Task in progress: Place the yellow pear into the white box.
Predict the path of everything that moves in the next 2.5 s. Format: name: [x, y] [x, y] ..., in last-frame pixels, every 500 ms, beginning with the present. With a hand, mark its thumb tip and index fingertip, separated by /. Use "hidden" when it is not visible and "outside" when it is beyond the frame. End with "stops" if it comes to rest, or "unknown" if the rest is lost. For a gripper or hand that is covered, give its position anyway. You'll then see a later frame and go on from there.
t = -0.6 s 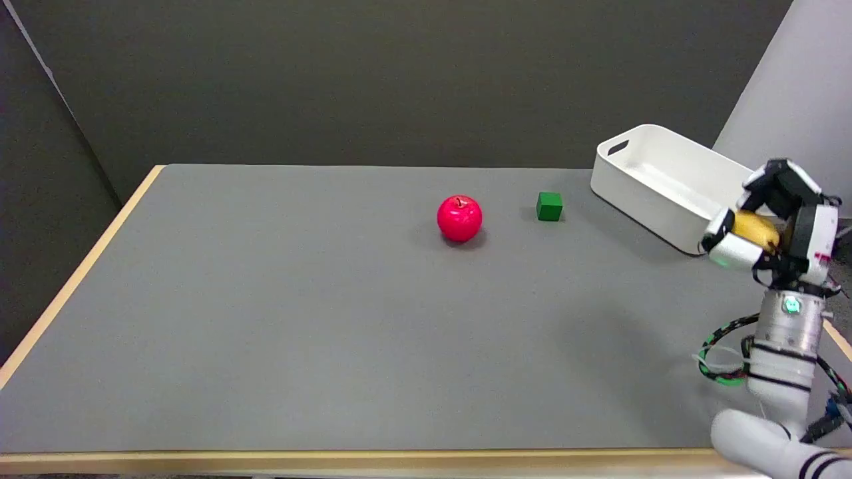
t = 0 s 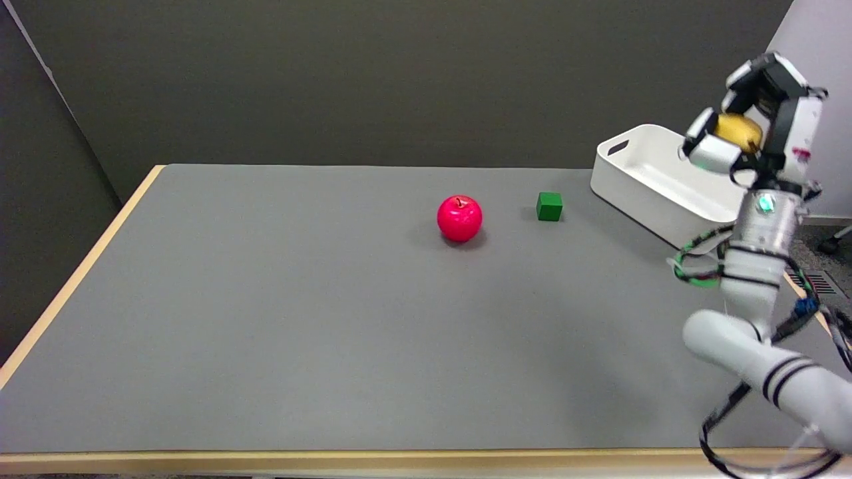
yellow pear: [737, 134] [699, 100] [692, 116] [696, 145] [699, 175] [702, 198]
white five-fingered robot hand: [708, 113]/[727, 104] [671, 76]/[687, 65] [667, 97]/[680, 87] [668, 92]/[700, 71] [669, 87]/[720, 56] [670, 82]/[736, 44]

